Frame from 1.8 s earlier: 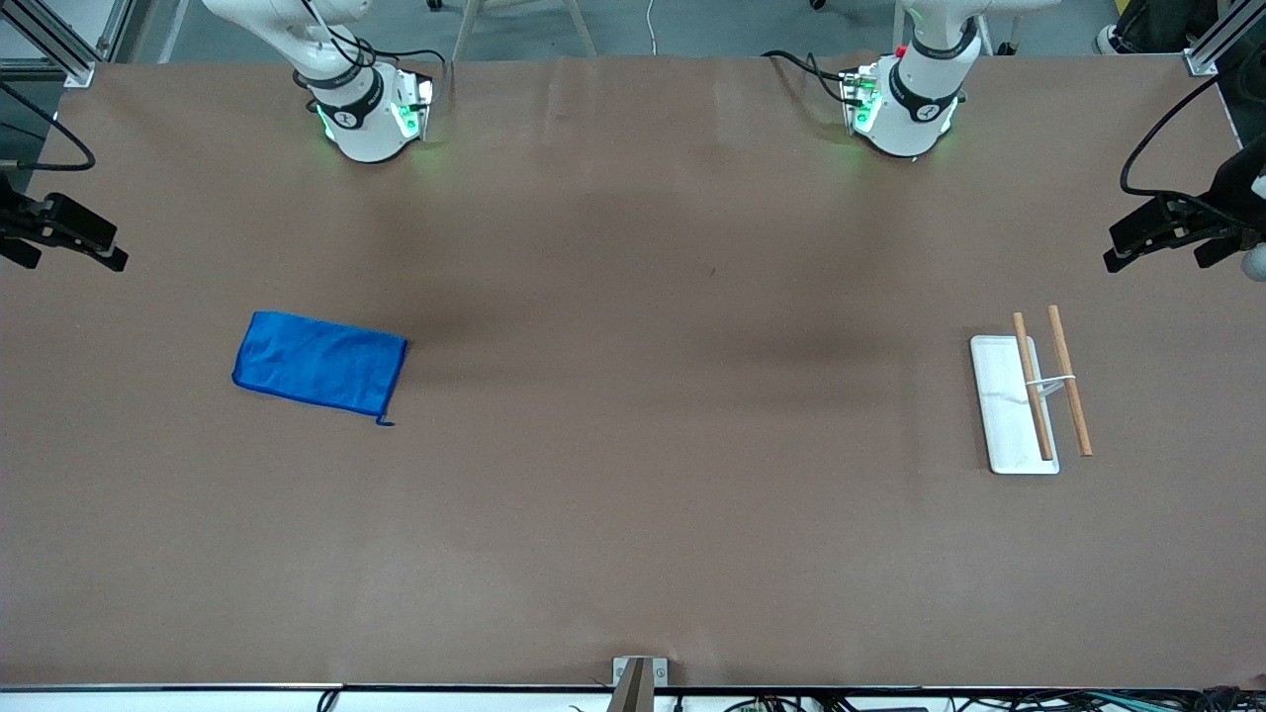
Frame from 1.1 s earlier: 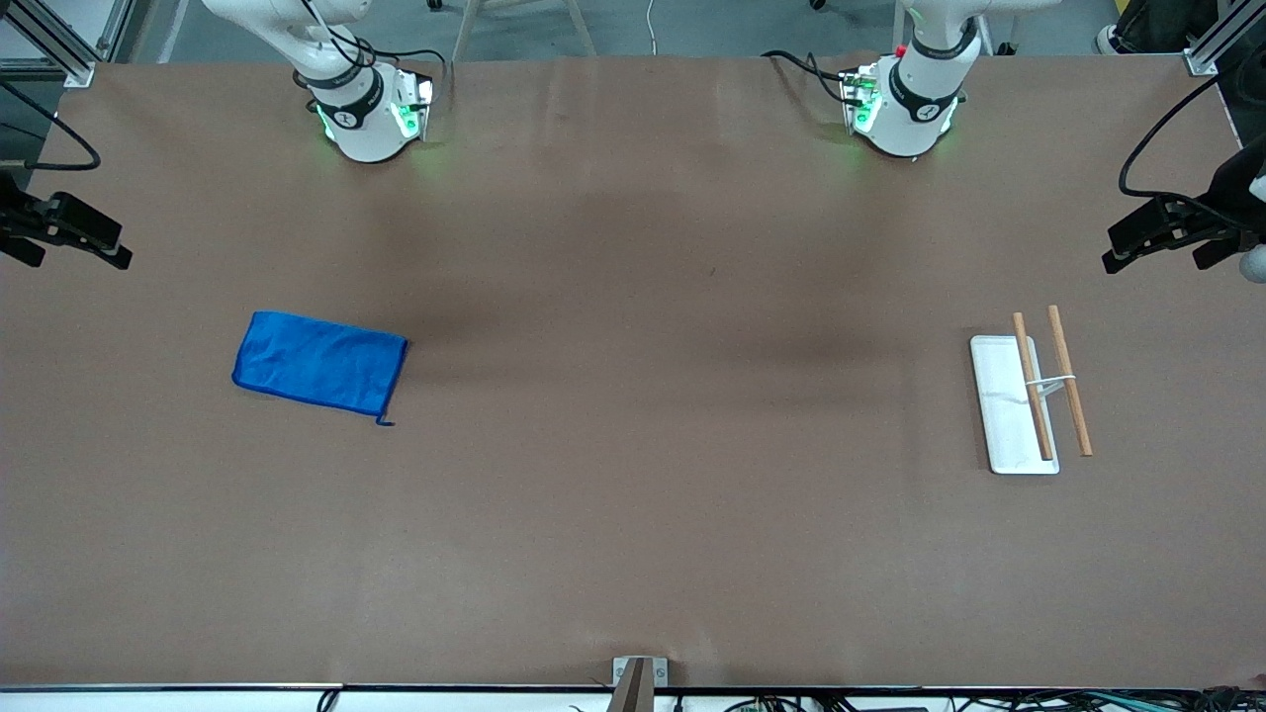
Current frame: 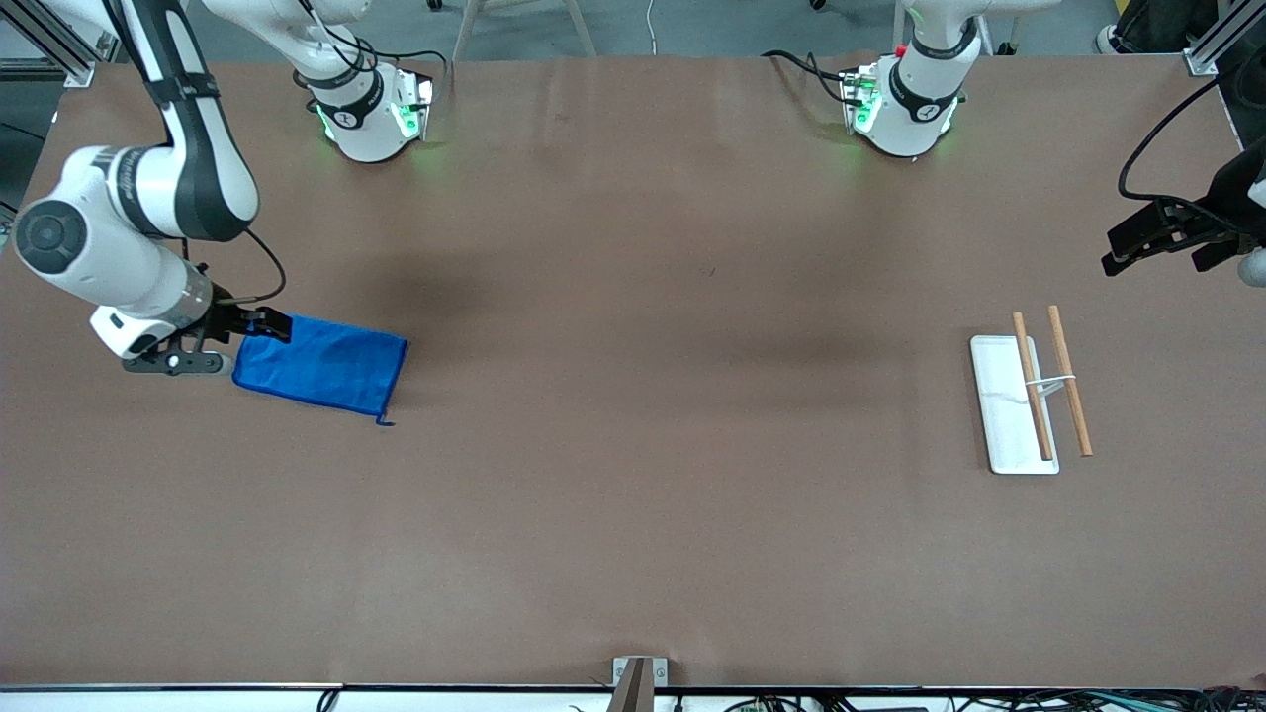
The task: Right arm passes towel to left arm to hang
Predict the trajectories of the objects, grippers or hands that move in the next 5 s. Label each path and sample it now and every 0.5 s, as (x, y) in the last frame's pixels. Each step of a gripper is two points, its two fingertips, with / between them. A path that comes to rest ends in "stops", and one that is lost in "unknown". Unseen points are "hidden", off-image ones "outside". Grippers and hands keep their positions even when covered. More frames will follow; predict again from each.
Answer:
blue towel: (320, 364) (320, 364) (320, 364) (322, 362) (325, 357) (333, 352) (425, 343) (569, 315) (691, 276) (749, 239) (778, 215)
robot's left gripper: (1109, 269)/(1191, 264) (1109, 269)/(1191, 265) (1108, 270)/(1190, 265) (1108, 270)/(1190, 266) (1109, 272)/(1191, 268) (1109, 273)/(1191, 269) (1103, 277)/(1185, 273) (1034, 249)/(1100, 263) (983, 209)/(1034, 241) (919, 214)/(941, 253) (865, 224)/(866, 260)
robot's right gripper: (228, 337)/(285, 337) (255, 348)/(308, 348) (276, 368)/(325, 369) (288, 372)/(333, 372) (305, 357)/(317, 357) (293, 345)/(296, 345) (398, 337)/(401, 336) (557, 323)/(559, 322) (683, 271)/(685, 270) (747, 233)/(748, 232) (789, 202)/(790, 201)

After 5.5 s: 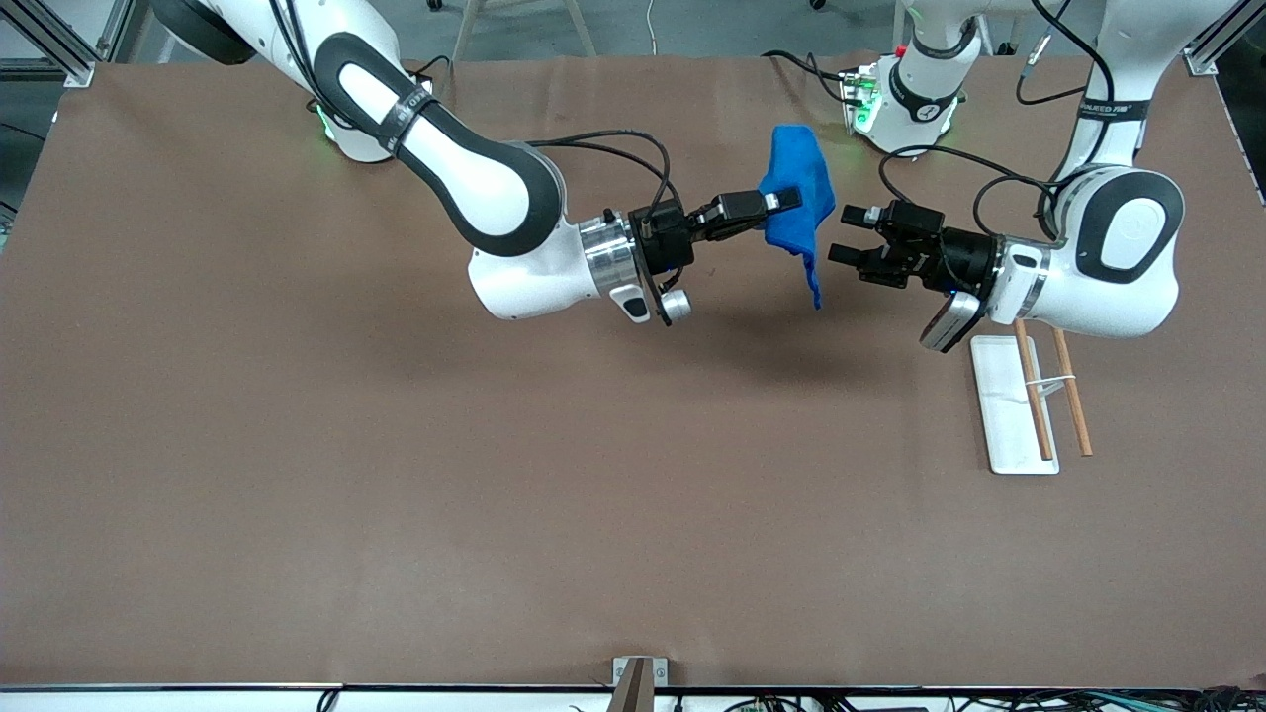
blue towel: (797, 198) (816, 177) (821, 170) (819, 172) (819, 238) (822, 309) (888, 314) (938, 334) (995, 341) (1043, 355) (1064, 362)
robot's left gripper: (844, 215)/(831, 250) (830, 228)/(815, 261) (838, 236)/(824, 264) (836, 247)/(836, 248) (843, 250)/(843, 251) (879, 262)/(878, 263) (927, 280)/(927, 281) (984, 293)/(985, 293) (1062, 307)/(1063, 307) (1138, 326)/(1138, 326) (1202, 340)/(1202, 340)
robot's right gripper: (797, 196)/(798, 195) (816, 175)/(817, 174) (821, 169)/(822, 168) (823, 167)/(824, 166) (821, 176)/(823, 173) (750, 252)/(775, 236) (543, 321)/(597, 309) (320, 363)/(387, 366) (146, 320)/(222, 326) (36, 211)/(119, 221) (15, 240)/(98, 248)

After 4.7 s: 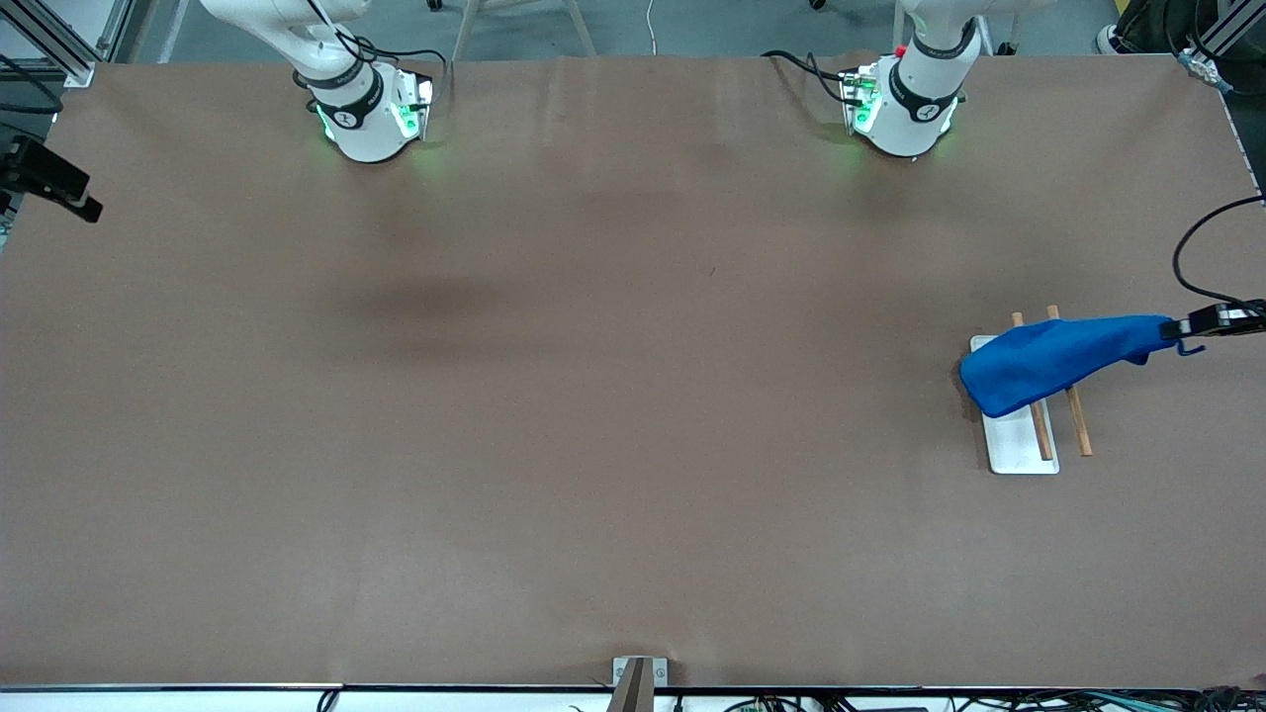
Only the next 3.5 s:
blue towel: (1058, 360) (1067, 362) (1058, 365) (1029, 368) stops
robot's left gripper: (1162, 331)/(1163, 331) (1201, 354)/(1202, 354) (1186, 378)/(1192, 376) (1193, 422)/(1232, 416) (1197, 410)/outside (1120, 355)/(1202, 362) (1074, 276)/(1157, 283) (1077, 257)/(1161, 259)
robot's right gripper: (15, 209)/(99, 217) (9, 237)/(92, 246) stops

